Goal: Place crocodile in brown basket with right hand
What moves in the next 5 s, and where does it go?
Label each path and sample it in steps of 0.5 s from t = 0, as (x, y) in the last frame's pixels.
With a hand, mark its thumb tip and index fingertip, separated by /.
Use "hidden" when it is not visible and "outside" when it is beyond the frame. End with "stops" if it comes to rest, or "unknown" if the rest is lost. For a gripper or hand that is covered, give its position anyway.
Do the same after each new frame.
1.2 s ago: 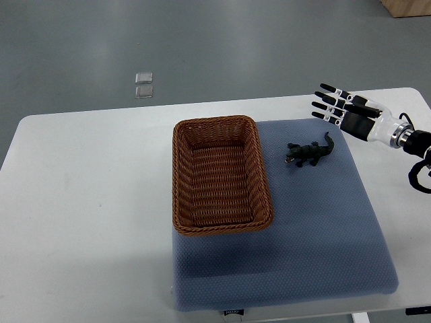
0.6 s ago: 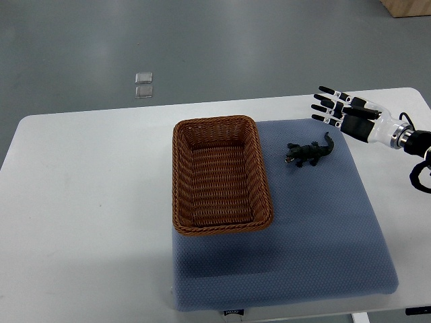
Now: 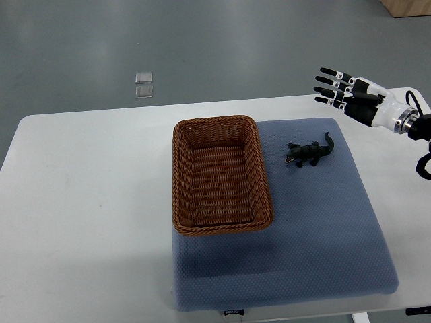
dark green toy crocodile: (310, 151) (310, 151) (310, 151) (310, 151) (310, 151) (310, 151) (310, 151) (310, 151) (310, 151) (311, 147) (313, 138)
white and black robot hand: (344, 99)/(321, 69) (343, 105)/(317, 69) (341, 123)/(309, 90) (339, 141)/(300, 111) (325, 151)/(281, 127) (321, 158)/(278, 136) (320, 163)/(278, 142) (318, 165)/(280, 147) (317, 165)/(285, 152) (318, 160)/(287, 148) (320, 151)/(289, 139)

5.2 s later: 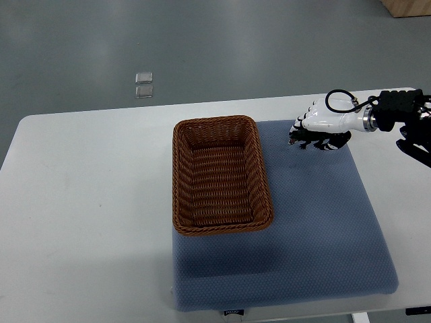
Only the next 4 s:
dark green toy crocodile: (314, 134) (279, 134) (244, 135) (229, 144) (227, 159) (225, 173) stops
white and black robot hand: (321, 147)/(290, 135) (289, 147)/(254, 134) (257, 147)/(218, 133) (247, 143)/(208, 120) (251, 136)/(217, 100) (256, 129)/(225, 79) (293, 95)/(270, 65) (318, 81)/(299, 64) (321, 92)/(301, 75)

